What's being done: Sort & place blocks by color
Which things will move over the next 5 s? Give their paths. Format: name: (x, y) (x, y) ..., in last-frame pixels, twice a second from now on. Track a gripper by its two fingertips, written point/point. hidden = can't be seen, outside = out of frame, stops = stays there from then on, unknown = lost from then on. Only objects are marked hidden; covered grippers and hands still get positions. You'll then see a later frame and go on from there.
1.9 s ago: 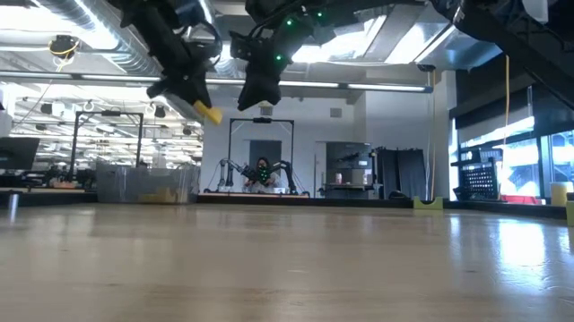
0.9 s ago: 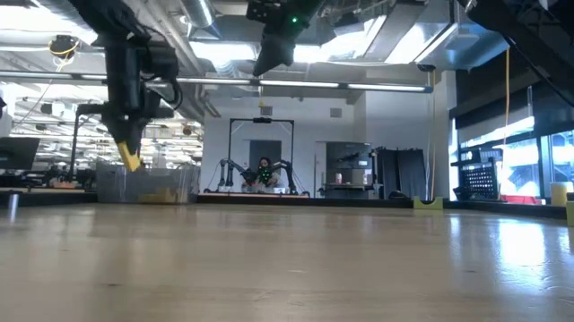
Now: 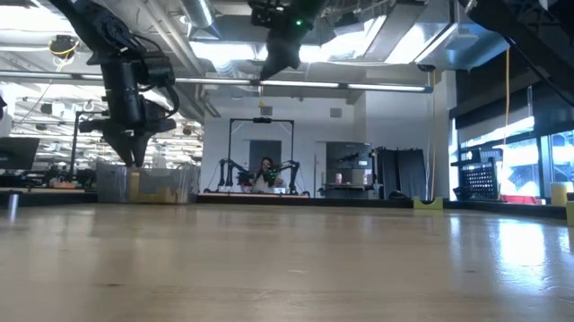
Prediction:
robot's left gripper: (133, 164)/(140, 164) (156, 135)/(163, 135) (172, 124)/(178, 123) stops
robot's right gripper: (261, 79)/(261, 74) (324, 67)/(327, 65) (360, 87)/(370, 88) (385, 112)/(396, 112) (418, 161)/(430, 159) (433, 176)/(446, 174) (430, 189)/(443, 187) (434, 195)/(448, 193) (434, 196)/(446, 195) (435, 196)/(443, 196) (434, 199)/(443, 200)

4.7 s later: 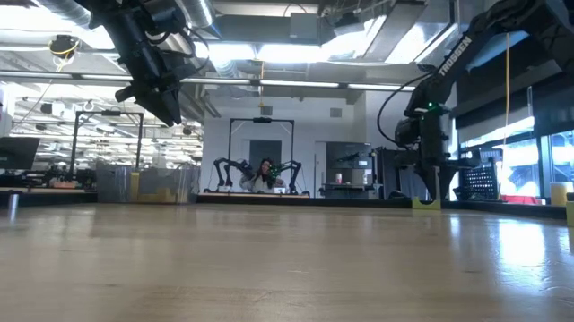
green arch block: (426, 203) (423, 203) (420, 203) (417, 203) (415, 203) (381, 192) (341, 166) (302, 140) (262, 115) (256, 111) (250, 107)
robot's left gripper: (173, 124)/(180, 122) (173, 124)/(180, 122) (173, 124)/(180, 122) (173, 124)/(180, 122) (173, 124)/(180, 122) (173, 124)/(180, 122) (179, 123)/(185, 120) (187, 116)/(194, 110) (206, 99)/(211, 90) (206, 102)/(211, 95) (225, 97)/(230, 89)
robot's right gripper: (433, 199)/(441, 199) (434, 199)/(442, 200) (429, 199)/(437, 200) (428, 198)/(430, 199) (426, 198)/(427, 198) (393, 189)/(394, 189) (349, 167)/(350, 167) (307, 136)/(308, 136) (275, 116)/(276, 116) (265, 108)/(266, 109) (262, 106)/(263, 106)

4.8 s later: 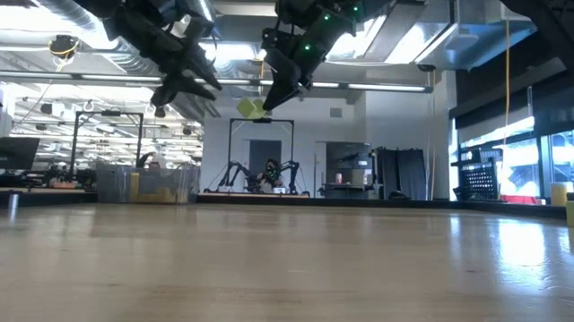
green arch block: (252, 108) (247, 104) (245, 104) (244, 103) (243, 100) (242, 100) (241, 102) (234, 104) (200, 103) (44, 61) hidden
robot's left gripper: (216, 97)/(221, 89) (229, 100)/(233, 92) (230, 108)/(235, 101) (234, 105)/(239, 96) (238, 99)/(243, 90) (240, 101)/(245, 92) (241, 102)/(242, 100) (236, 107)/(237, 106) (211, 107)/(212, 105) (45, 62)/(44, 59) outside
robot's right gripper: (265, 108)/(266, 108) (260, 105)/(261, 105) (259, 103)/(260, 103) (258, 103)/(259, 103) (258, 103)/(259, 103) (256, 100)/(257, 101) (256, 100)/(257, 100) (254, 99)/(255, 100) (257, 73)/(260, 76) (269, 39)/(273, 43) (281, 42)/(284, 45)

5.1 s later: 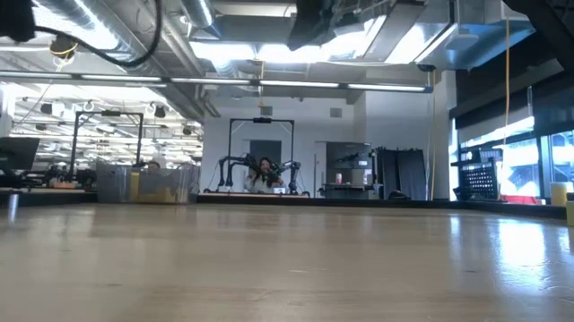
robot's left gripper: outside outside outside outside (39, 46)/(37, 29) (126, 32)/(123, 23) (101, 11)/(96, 0) (109, 12)/(105, 2) stops
robot's right gripper: (287, 46)/(290, 50) (303, 55)/(304, 58) (303, 52)/(302, 56) (328, 56)/(325, 61) (361, 4)/(359, 12) (412, 3)/(415, 13) (452, 67)/(464, 72) (523, 124)/(534, 124) (552, 145)/(561, 146) (523, 150)/(531, 153) (517, 148)/(530, 155)

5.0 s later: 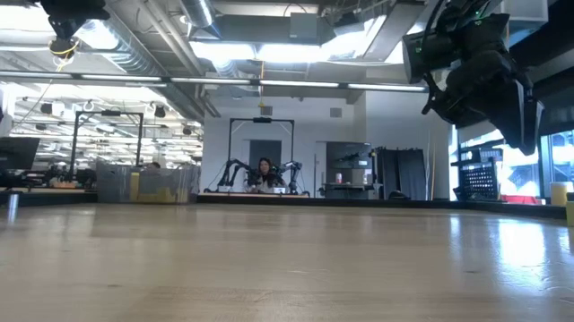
green cube block: (572, 214) (572, 214) (572, 214) (569, 214) (564, 214) (560, 214) (520, 212) (472, 210) (443, 209) stops
robot's left gripper: (110, 14)/(106, 6) (119, 18)/(116, 9) (125, 10)/(121, 1) (127, 6)/outside stops
robot's right gripper: (517, 148)/(530, 155) (526, 153)/(546, 154) outside outside outside (565, 217)/outside (436, 196)/(460, 200) (447, 186)/(468, 185) (443, 186)/(444, 187) (447, 196)/(444, 197) (451, 225)/(445, 222)

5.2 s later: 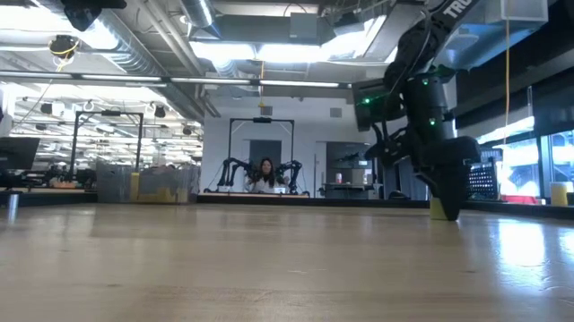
green cube block: (443, 209) (375, 174) (304, 115) (281, 89) (274, 84) (274, 84) (274, 84) (274, 84) (272, 83) (269, 81) (267, 80)
robot's left gripper: (126, 4)/outside (131, 10)/(130, 1) (136, 18)/(137, 8) outside (175, 2)/outside (185, 19)/(189, 2) (200, 34)/(206, 20) (203, 33)/(204, 28) (210, 55)/(215, 45) (233, 69)/(237, 59) (242, 58)/(241, 51)
robot's right gripper: (448, 224)/(443, 221) (380, 202)/(379, 202) (294, 121)/(298, 118) (271, 95)/(274, 91) (270, 95)/(272, 90) (270, 95)/(272, 90) (269, 94)/(272, 90) (269, 94)/(271, 90) (269, 94)/(271, 90) (267, 93)/(269, 89) (261, 90)/(262, 87)

